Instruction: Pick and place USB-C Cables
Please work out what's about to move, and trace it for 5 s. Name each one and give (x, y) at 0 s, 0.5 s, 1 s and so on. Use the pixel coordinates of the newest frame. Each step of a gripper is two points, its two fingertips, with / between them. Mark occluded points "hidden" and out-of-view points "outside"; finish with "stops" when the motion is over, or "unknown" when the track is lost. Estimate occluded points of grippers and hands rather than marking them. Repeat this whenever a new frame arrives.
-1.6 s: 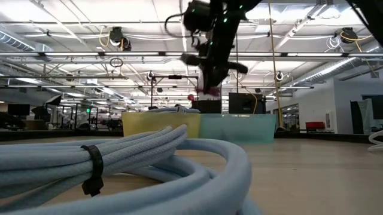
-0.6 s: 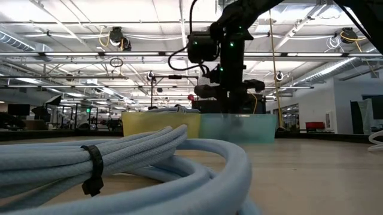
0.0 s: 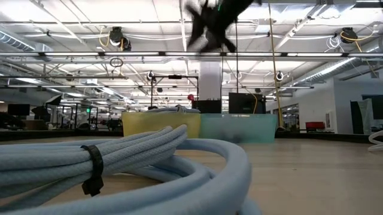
grey braided cable with black tie: (87, 161) (87, 161) (87, 161) (87, 161) (87, 161) (87, 161) (87, 161) (87, 161) (89, 157) (119, 145) (151, 141)
light blue coiled cable: (120, 181) (120, 181) (120, 181) (120, 181) (120, 181) (120, 181) (120, 181) (120, 181) (113, 183) (107, 167) (136, 154)
robot's left gripper: outside outside (75, 92)/(55, 67) (90, 87)/(77, 60) (42, 99)/(22, 83) outside outside (40, 56)/(35, 43) (43, 191)/(43, 191) (128, 174)/(128, 174) (164, 160)/(164, 160)
robot's right gripper: (187, 50)/(195, 56) outside outside outside/(261, 18) (211, 41)/(206, 82) (179, 49)/(165, 76) (165, 70)/(160, 90) (246, 40)/(233, 62) outside/(241, 1) outside outside

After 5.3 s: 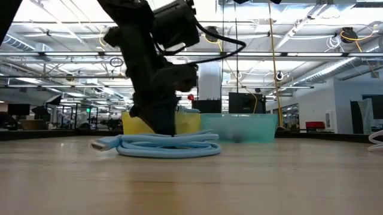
grey braided cable with black tie: (169, 140) (169, 140) (169, 140) (169, 142) (169, 109) (168, 68) (168, 27) (235, 66) (262, 125) (260, 139) (253, 142)
robot's left gripper: (164, 148)/(164, 148) (123, 40)/(123, 40) (42, 44)/(42, 43) (40, 25)/(40, 24) (36, 21)/(36, 20) (42, 23)/(42, 21) (48, 22)/(48, 21) (47, 17)/(46, 16) (48, 19)/(48, 17) (43, 17)/(43, 16) (49, 14)/(48, 12)
robot's right gripper: outside/(236, 4) outside/(224, 11) (202, 85)/(202, 92) (187, 122)/(185, 125) (189, 147)/(189, 147) (186, 127)/(186, 127) (169, 25)/(169, 25) (245, 65)/(245, 65) (264, 125)/(264, 125) (266, 148)/(266, 148) (228, 82)/(241, 94)

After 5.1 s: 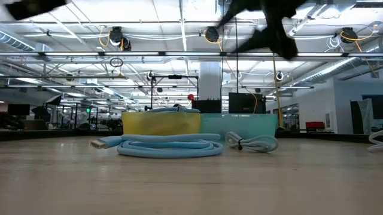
light blue coiled cable: (160, 146) (158, 134) (157, 122) (156, 112) (157, 111) (159, 109) (160, 108) (161, 107) (161, 103) (160, 98) (157, 102)
pale grey coiled cable: (172, 112) (172, 112) (172, 112) (172, 112) (172, 113) (172, 113) (174, 113) (177, 113) stops
robot's left gripper: (67, 3)/outside (128, 57)/(112, 42) (149, 148)/(121, 156) (183, 63)/(183, 61) (194, 53)/(195, 52) (175, 93)/(177, 92) (176, 104)/(177, 103) (171, 106)/(172, 105) (179, 113)/(181, 112) (175, 92)/(178, 89) (162, 90)/(163, 89)
robot's right gripper: (214, 39)/(228, 60) outside outside outside outside outside outside outside outside outside outside

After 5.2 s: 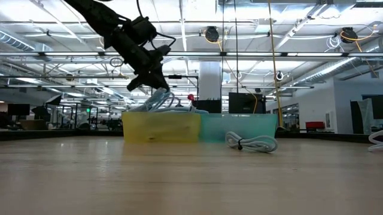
grey braided cable with black tie: (251, 142) (251, 142) (251, 142) (251, 142) (251, 142) (246, 112) (238, 61) (239, 89) (236, 123) (232, 133) (232, 133)
light blue coiled cable: (155, 104) (156, 112) (159, 111) stops
robot's left gripper: (168, 91)/(169, 90) (172, 109)/(173, 108) (164, 114)/(172, 108) (168, 60)/(176, 51) (147, 14)/outside outside outside outside outside outside (155, 57)/(155, 57)
robot's right gripper: outside outside outside outside (244, 102)/(260, 116) (238, 150)/(251, 154) (206, 67)/(207, 69) (233, 85)/(234, 85) (224, 116)/(228, 117) (203, 64)/(215, 75) (210, 16)/(211, 20)

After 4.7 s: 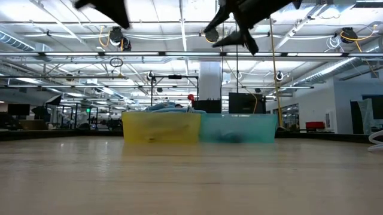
robot's left gripper: (128, 28)/(129, 28) (152, 74)/(152, 74) (168, 114)/(168, 114) (179, 111)/(179, 111) (183, 109)/(183, 109) (166, 131)/(166, 131) (166, 133)/(166, 133) (170, 105)/(170, 105) (156, 106)/(156, 106) (158, 106)/(158, 106) (159, 112)/(159, 112)
robot's right gripper: (204, 34)/(212, 47) (213, 5)/(213, 6) (218, 3)/(218, 3) (221, 11)/(221, 11) (220, 13)/(220, 13) (219, 12)/(219, 12) (220, 12)/(220, 12) (219, 11)/(219, 11) (219, 10)/(219, 10) (219, 11)/(219, 11) (220, 14)/(220, 14)

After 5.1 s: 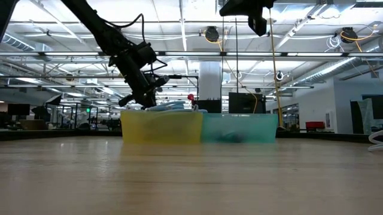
pale grey coiled cable: (178, 114) (178, 114) (178, 113) (178, 113) (178, 113) (176, 117) (171, 123) (171, 123) (173, 120) (176, 116) (179, 112)
robot's left gripper: (158, 113)/(158, 113) (158, 114)/(158, 114) (160, 128)/(160, 128) (158, 103)/(158, 103) (184, 84)/(184, 84) (189, 110)/(189, 110) (188, 117)/(188, 117) (167, 92)/(167, 92) (141, 99)/(141, 99) (151, 124)/(151, 124) (160, 121)/(160, 121)

